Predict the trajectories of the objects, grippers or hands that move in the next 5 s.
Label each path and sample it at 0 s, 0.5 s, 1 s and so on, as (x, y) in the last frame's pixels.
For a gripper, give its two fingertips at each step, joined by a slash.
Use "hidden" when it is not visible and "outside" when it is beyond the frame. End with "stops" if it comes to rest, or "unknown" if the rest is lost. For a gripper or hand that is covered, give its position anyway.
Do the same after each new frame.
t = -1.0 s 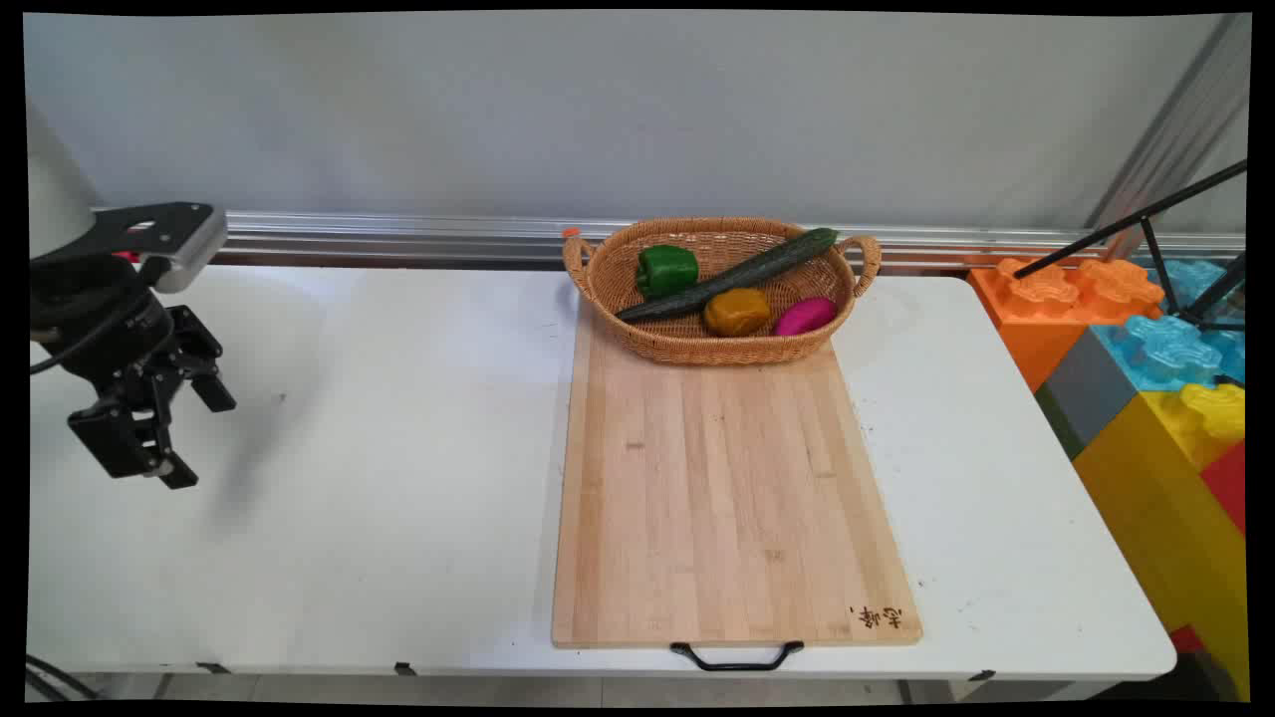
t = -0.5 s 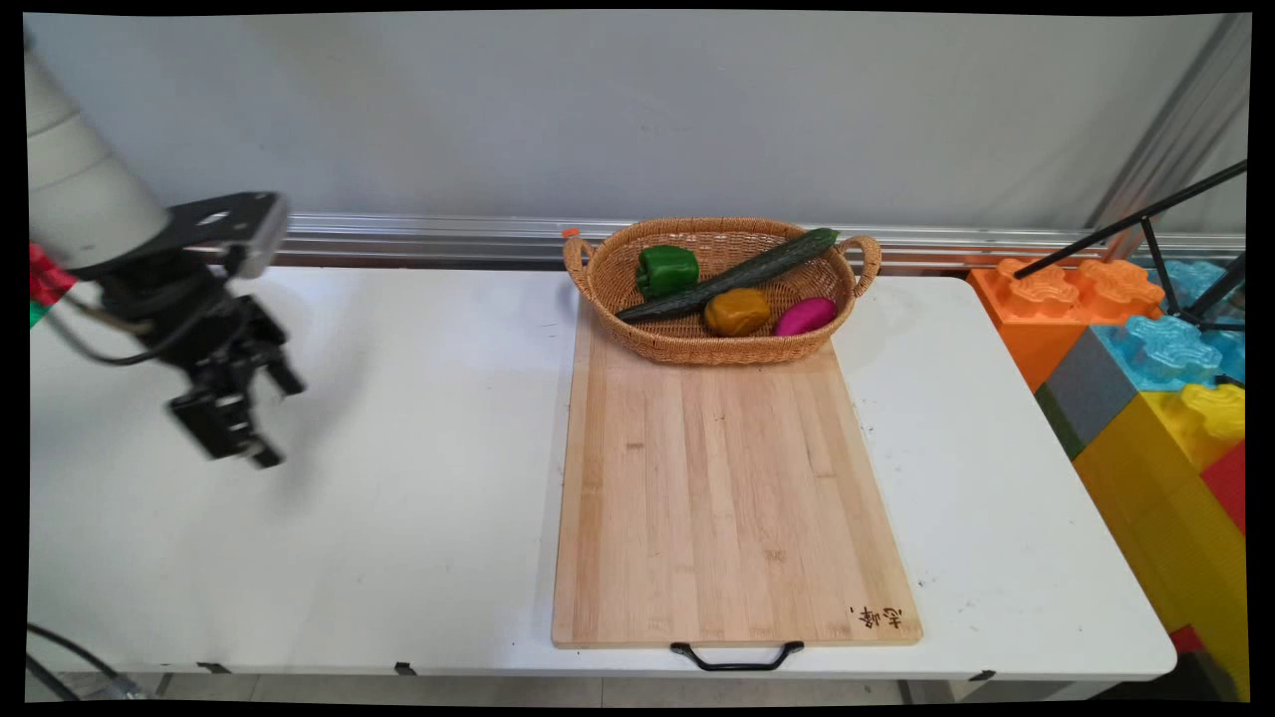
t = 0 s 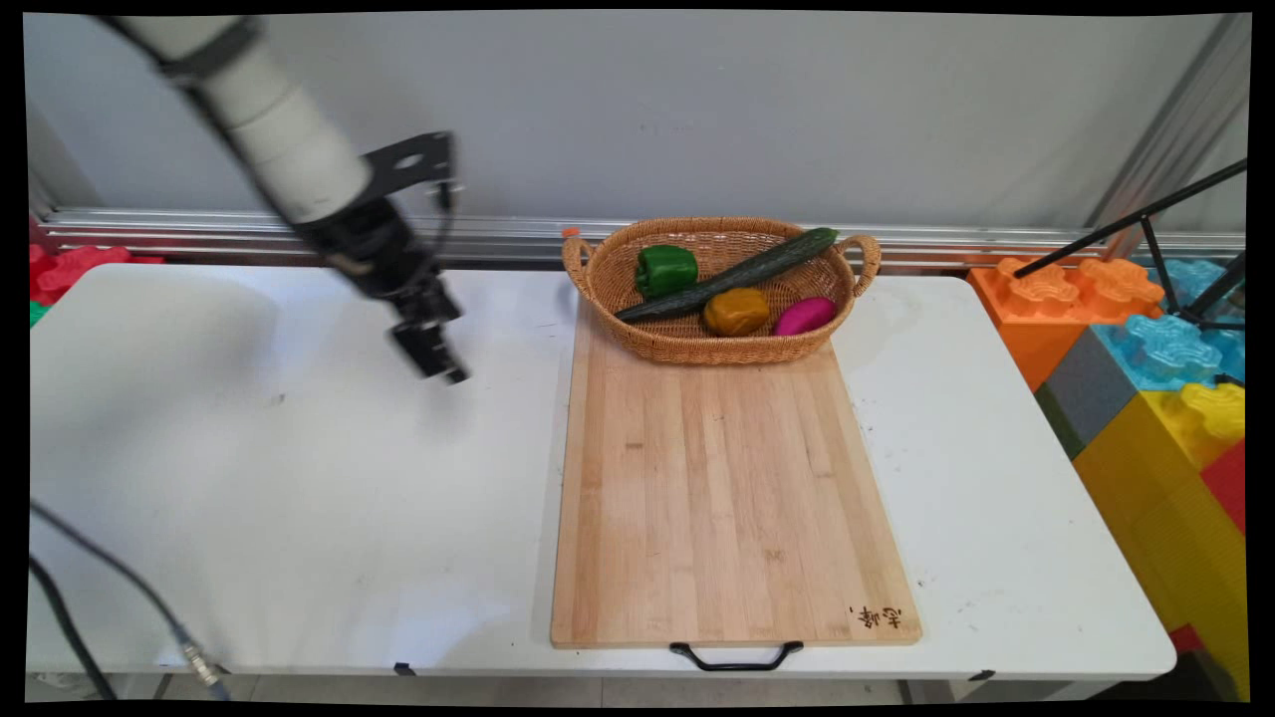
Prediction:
yellow-orange toy vegetable: (737, 311) (737, 311) (737, 311) (737, 311) (739, 312) (748, 304) (769, 269) (804, 247) (799, 318) (794, 388) (791, 430)
robot gripper: (458, 378)/(454, 315) (593, 317)/(575, 263) (683, 301)/(659, 252) (732, 309)/(708, 263) (749, 320)/(725, 283) (761, 318)/(742, 288) (782, 280)/(764, 252) (821, 255)/(800, 229) (813, 328)/(794, 297) (806, 401)/(788, 365) (801, 444)/(785, 406)

